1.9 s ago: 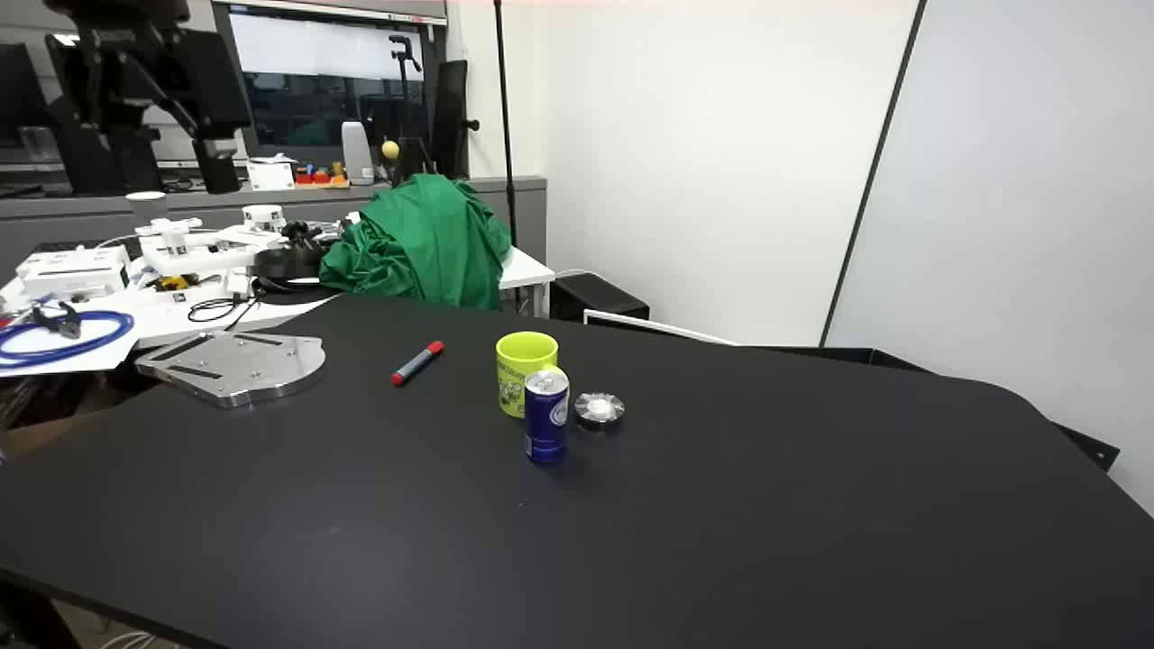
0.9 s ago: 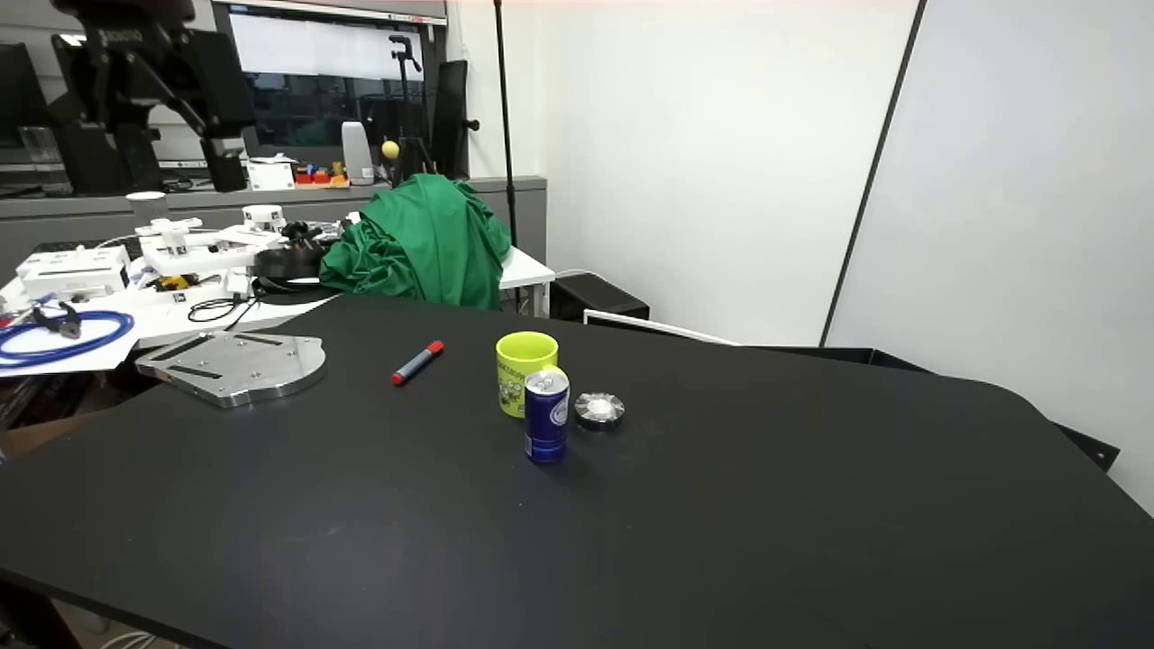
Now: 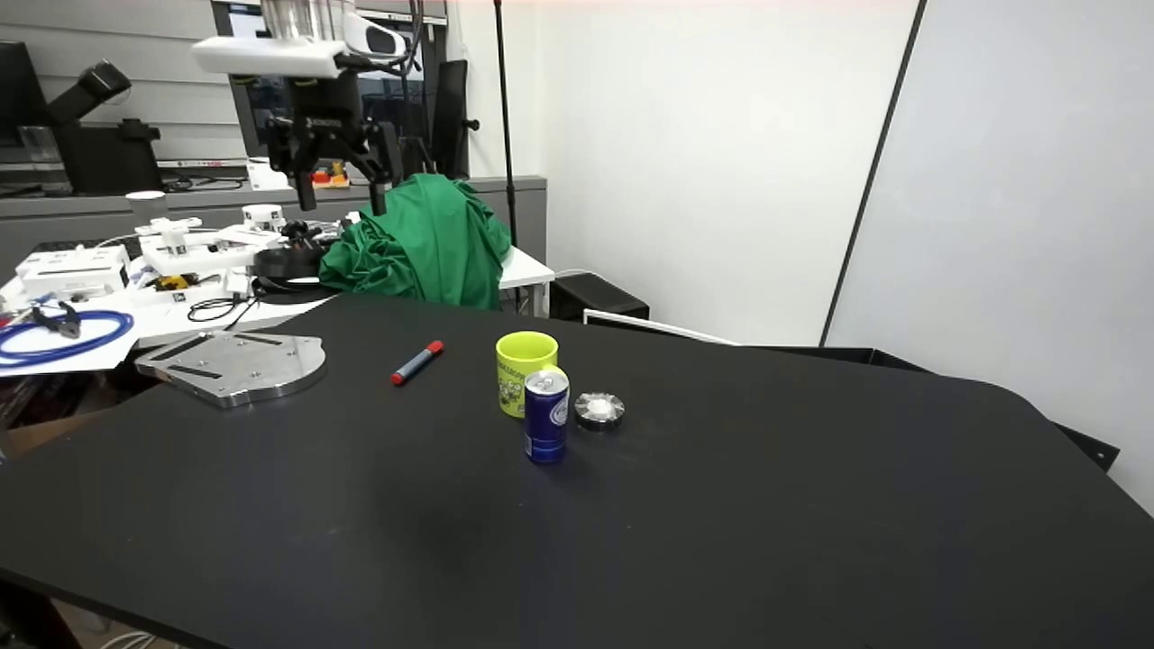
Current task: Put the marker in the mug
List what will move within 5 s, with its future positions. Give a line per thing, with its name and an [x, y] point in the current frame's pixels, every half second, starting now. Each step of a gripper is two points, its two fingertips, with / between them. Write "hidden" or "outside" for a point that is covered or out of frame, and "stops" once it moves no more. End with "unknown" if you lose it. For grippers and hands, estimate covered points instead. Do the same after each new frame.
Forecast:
gripper: [377, 212]/[312, 207] [412, 237]/[360, 234] [433, 297]/[389, 291] [446, 334]/[408, 325] [448, 337]/[412, 328] [449, 346]/[414, 336] [439, 349]/[419, 343] [435, 335]/[433, 335] [437, 337]/[433, 336] [435, 341]/[417, 336] [435, 347]/[420, 343]

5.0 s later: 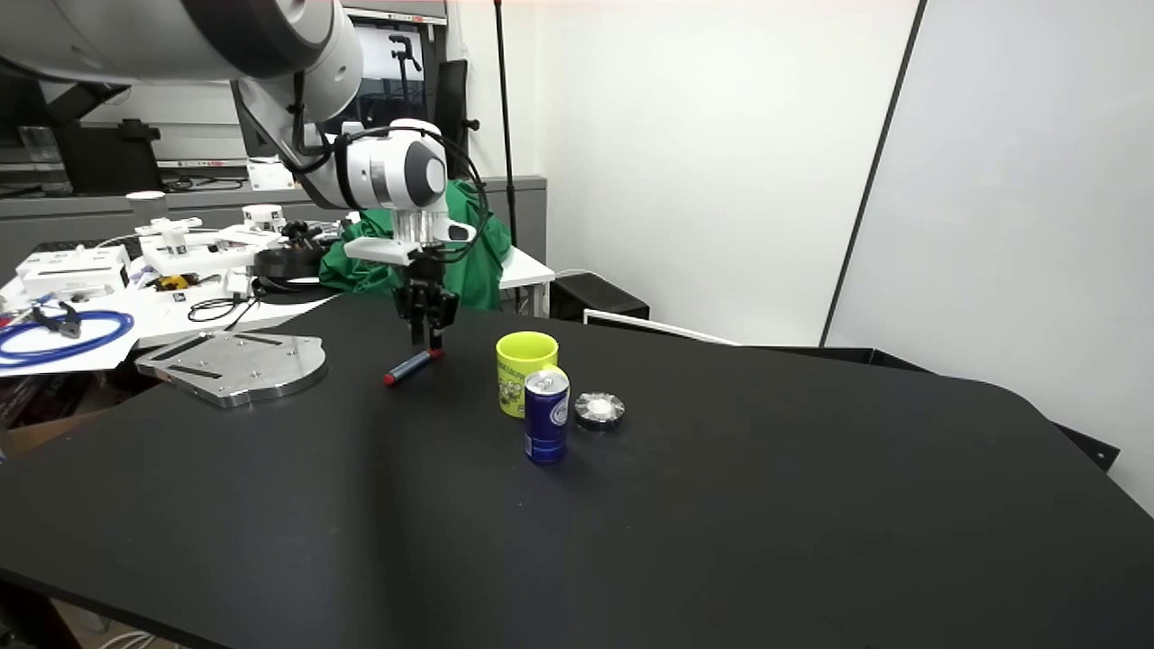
grey marker with red cap: [413, 366] [408, 363] [414, 360] [422, 313] [465, 252] [510, 215] [534, 240] [529, 268] [531, 277] [535, 288] [539, 299]
gripper: [435, 347]/[420, 343] [442, 355]/[423, 350] [439, 354]/[431, 352] [447, 309]/[439, 307] [485, 242]/[475, 241] [531, 189]/[521, 188] [555, 217]/[544, 214] [555, 244]/[543, 241] [562, 249]/[550, 244] [562, 260]/[551, 255] [565, 272]/[554, 267]

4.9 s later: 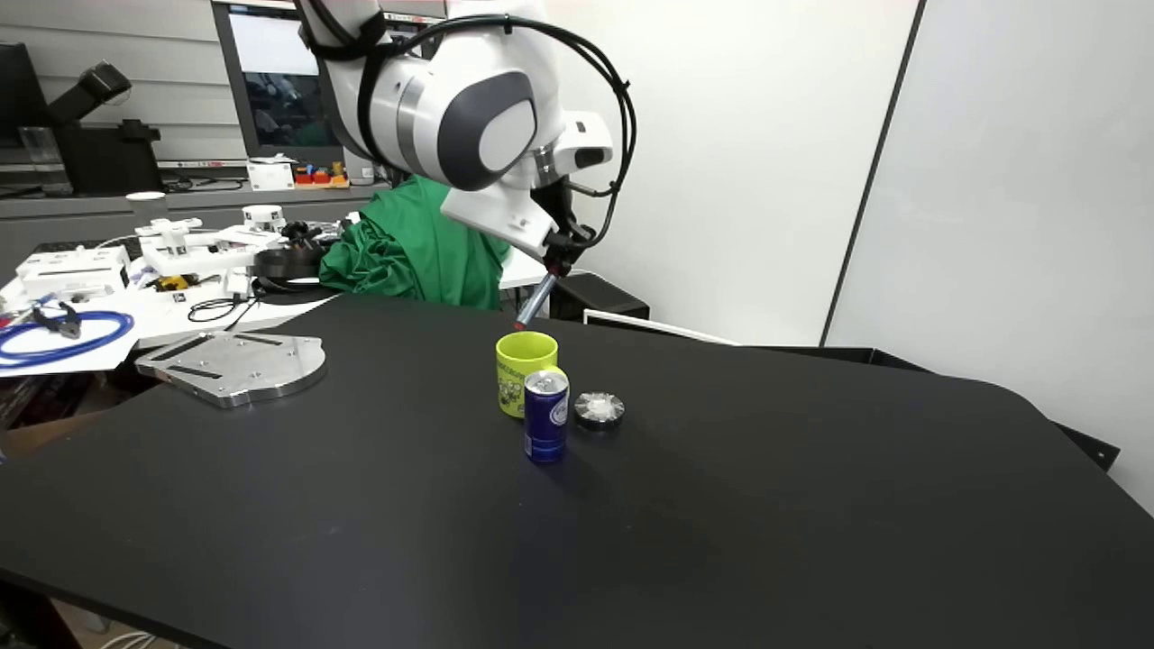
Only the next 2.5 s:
grey marker with red cap: [539, 296] [539, 317] [541, 334] [544, 338] [532, 357] [532, 357]
gripper: [565, 270]/[554, 265] [564, 293]/[553, 288] [565, 308]/[553, 304] [574, 311]/[554, 305] [589, 298]/[544, 286] [560, 312]/[505, 301]

